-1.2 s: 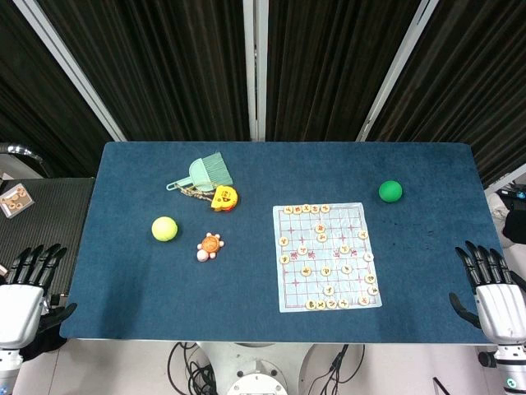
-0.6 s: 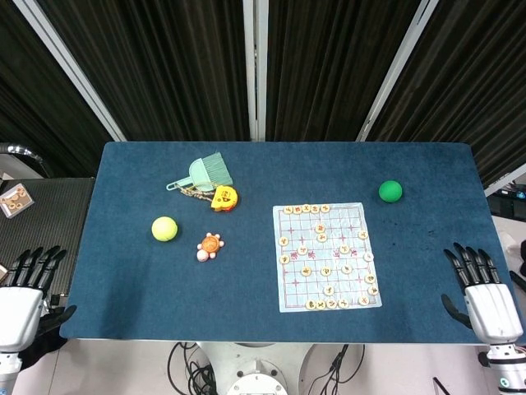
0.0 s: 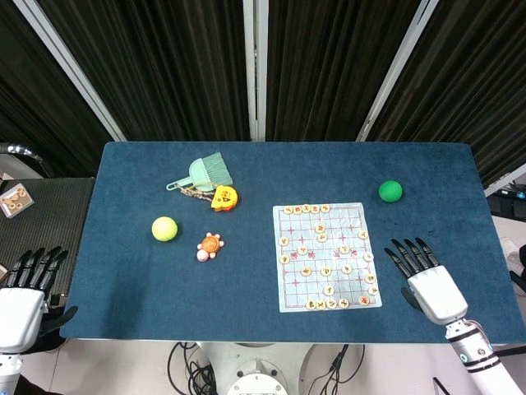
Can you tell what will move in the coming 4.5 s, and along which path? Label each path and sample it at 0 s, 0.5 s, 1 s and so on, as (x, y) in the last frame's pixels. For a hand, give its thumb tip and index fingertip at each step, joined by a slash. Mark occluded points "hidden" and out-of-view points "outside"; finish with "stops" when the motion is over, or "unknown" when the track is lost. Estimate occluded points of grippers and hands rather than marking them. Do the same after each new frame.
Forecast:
round wooden Chinese chess piece: (329, 290) (329, 290) (329, 290) (329, 290) (329, 290) (329, 290) (333, 284) (338, 273) stops
left robot hand: (76, 308)/(67, 252) (75, 309)/(66, 253) (73, 310)/(63, 254) (70, 310)/(60, 254) (70, 310)/(59, 254) stops
right robot hand: (403, 289)/(385, 249) (373, 291)/(347, 258) (349, 296)/(321, 267) (337, 295)/(312, 271) (334, 294)/(313, 276) (333, 294)/(316, 280) (336, 288)/(322, 274) (341, 276)/(328, 262) (344, 274)/(329, 257) (352, 271)/(333, 248)

